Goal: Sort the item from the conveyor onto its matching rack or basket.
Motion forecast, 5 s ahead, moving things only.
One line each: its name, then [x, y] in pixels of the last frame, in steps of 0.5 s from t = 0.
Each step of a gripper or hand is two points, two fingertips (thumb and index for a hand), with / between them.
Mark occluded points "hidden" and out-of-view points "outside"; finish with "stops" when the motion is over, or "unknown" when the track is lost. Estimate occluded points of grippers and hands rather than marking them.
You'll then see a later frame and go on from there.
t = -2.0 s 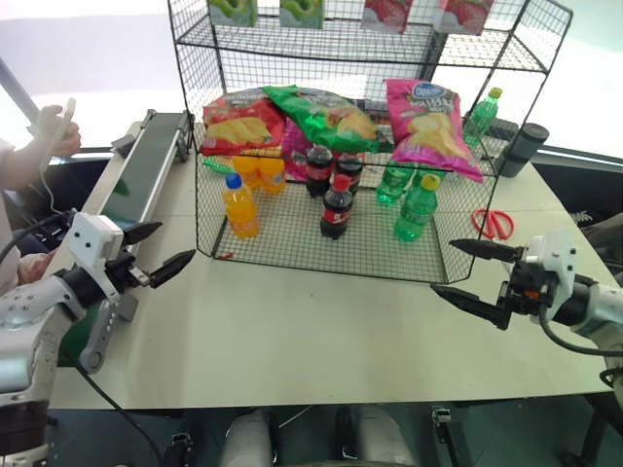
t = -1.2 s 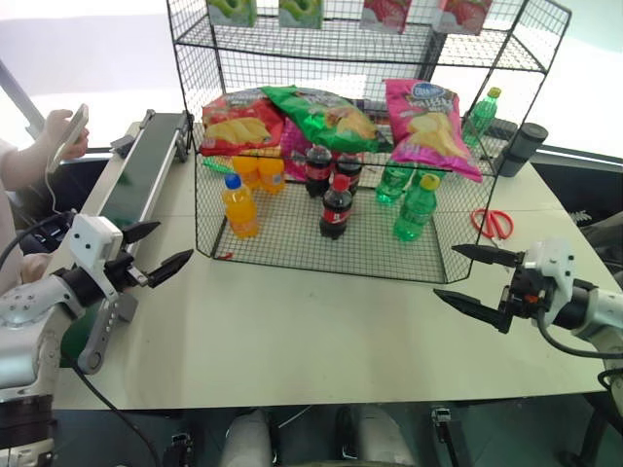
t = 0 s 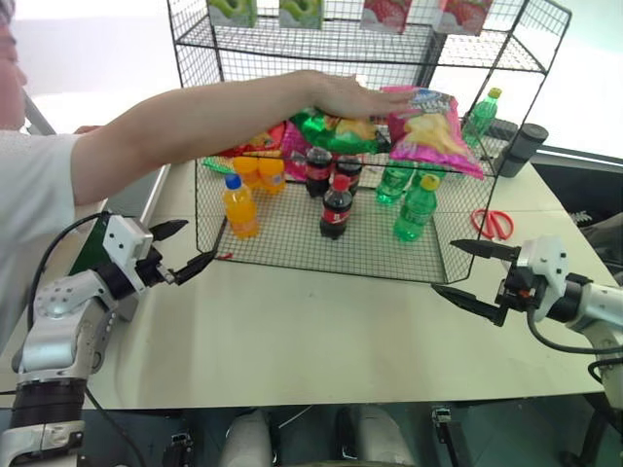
pink chip bag: [429, 131] [425, 169] [302, 157] [211, 134] [159, 123] [150, 140] [138, 162] [123, 190] [108, 222] [93, 254] [84, 255]
left gripper: [189, 221]/[216, 251] [188, 230]/[217, 258] [193, 234]/[221, 262] [197, 237]/[225, 264] [192, 238]/[220, 264] [130, 240]/[167, 271] [58, 256]/[102, 292] [38, 261]/[79, 296] [42, 261]/[76, 294] [46, 261]/[74, 292] [43, 269]/[65, 280]
right gripper: [450, 242]/[431, 285] [449, 249]/[430, 291] [443, 250]/[424, 292] [436, 248]/[418, 290] [425, 246]/[408, 288] [370, 236]/[357, 279] [339, 242]/[335, 287] [336, 250]/[334, 299] [341, 251]/[338, 299] [346, 251]/[342, 299] [348, 251]/[343, 299]
hand on the left: outside outside outside outside [27, 99]/[47, 121] [36, 100]/[55, 123] [45, 106]/[63, 127] [49, 107]/[66, 129] stops
hand on the right: [386, 118]/[417, 93] [401, 133]/[415, 125] [308, 135]/[318, 130] [218, 127]/[226, 132] [172, 120]/[181, 128] [104, 113]/[127, 108] [67, 206]/[71, 215] [49, 255]/[46, 267] [48, 254]/[44, 267] stops

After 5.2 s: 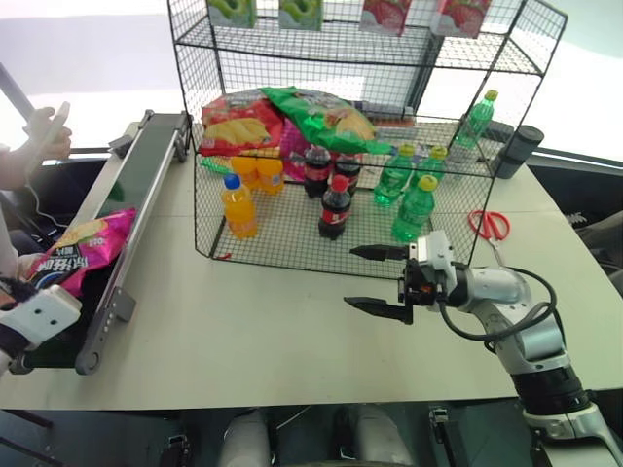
pink chip bag: [81, 252] [96, 232] [143, 227] [206, 237] [270, 248] [287, 257] [294, 260] [318, 258] [372, 239] [408, 197] [444, 154]
left gripper: [41, 272]/[60, 273] [71, 227]/[80, 235] [128, 204]/[130, 215] [186, 210]/[185, 220] [244, 216]/[241, 225] [258, 222]/[255, 231] [262, 227]/[259, 235] [255, 230]/[259, 247] [242, 231]/[257, 261] [257, 224]/[276, 255] [272, 217]/[295, 250]
right gripper: [349, 251]/[343, 299] [350, 251]/[343, 299] [348, 253]/[343, 299] [343, 261]/[339, 301] [338, 270]/[336, 303] [336, 276]/[334, 307] [333, 293]/[331, 312] [345, 295]/[342, 305] [380, 273]/[376, 281] [434, 216]/[435, 219] [488, 159]/[494, 156]
hand on the right: [44, 255]/[39, 269] outside outside outside [55, 251]/[48, 266] [54, 252]/[47, 267] [54, 253]/[47, 267] [55, 251]/[48, 266] [58, 249]/[51, 265] [55, 251]/[48, 266] [52, 253]/[45, 267]

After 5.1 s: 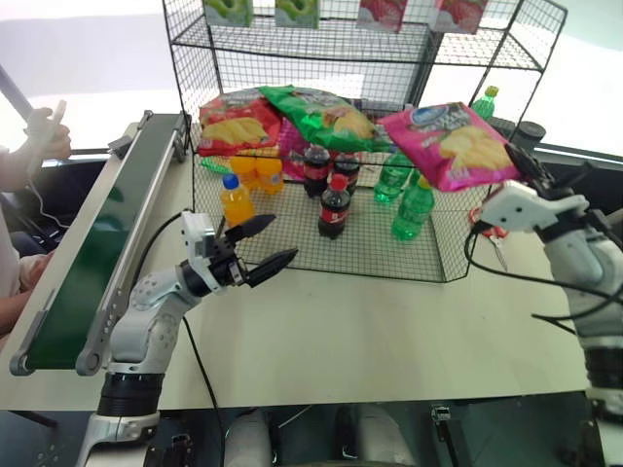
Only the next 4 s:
pink chip bag: [451, 146] [441, 119] [428, 125] [428, 134] [429, 124] [427, 113] [428, 124] [429, 127] [432, 131]
left gripper: [275, 216]/[299, 249] [279, 217]/[304, 251] [281, 222]/[305, 255] [284, 226]/[310, 260] [287, 228]/[312, 263] [288, 229]/[313, 264] [287, 230]/[313, 264] [279, 229]/[305, 263] [248, 224]/[274, 255]
right gripper: [498, 148]/[506, 144] [484, 126]/[493, 120] [468, 133]/[499, 103] [454, 162]/[494, 116] [458, 150]/[494, 118] [459, 123]/[536, 112] [450, 154]/[493, 112] [451, 167]/[485, 117] [452, 186]/[488, 137]

